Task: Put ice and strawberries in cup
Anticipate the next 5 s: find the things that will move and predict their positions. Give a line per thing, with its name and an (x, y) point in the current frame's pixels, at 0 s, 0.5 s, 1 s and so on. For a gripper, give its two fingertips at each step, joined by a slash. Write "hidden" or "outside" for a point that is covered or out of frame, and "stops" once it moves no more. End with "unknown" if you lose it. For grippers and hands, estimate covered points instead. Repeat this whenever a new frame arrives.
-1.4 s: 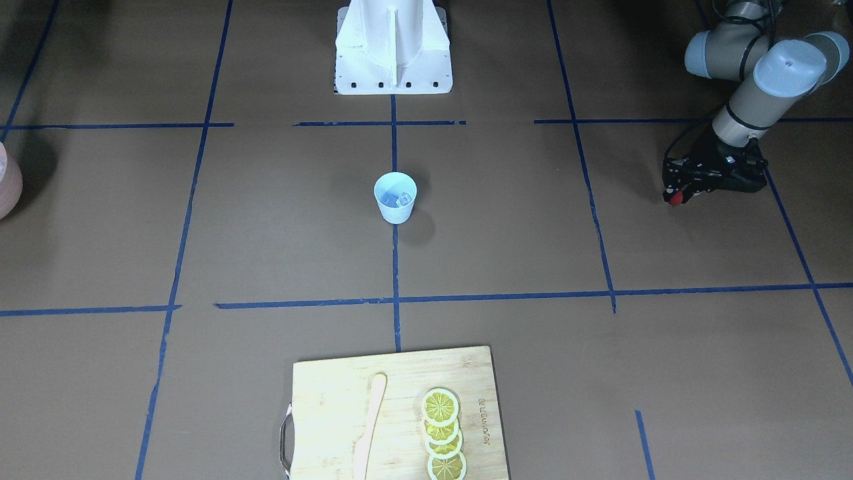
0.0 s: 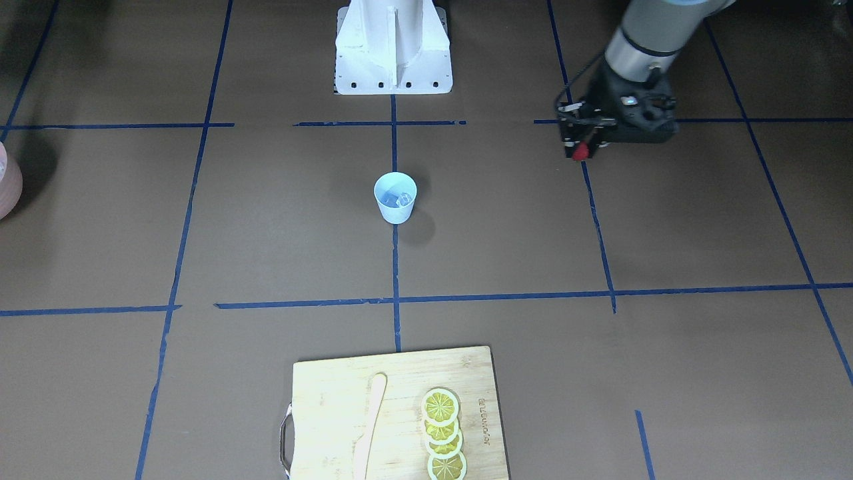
red strawberry: (581, 152) (480, 164) (440, 180) (409, 197) (395, 204) stops
robot's left gripper: (590, 156)/(573, 155) (498, 163)/(481, 164) (416, 171)/(400, 174) (409, 171)/(378, 177) (432, 169)/(383, 174) (567, 179)/(515, 174) (782, 192)/(723, 175) outside outside outside outside

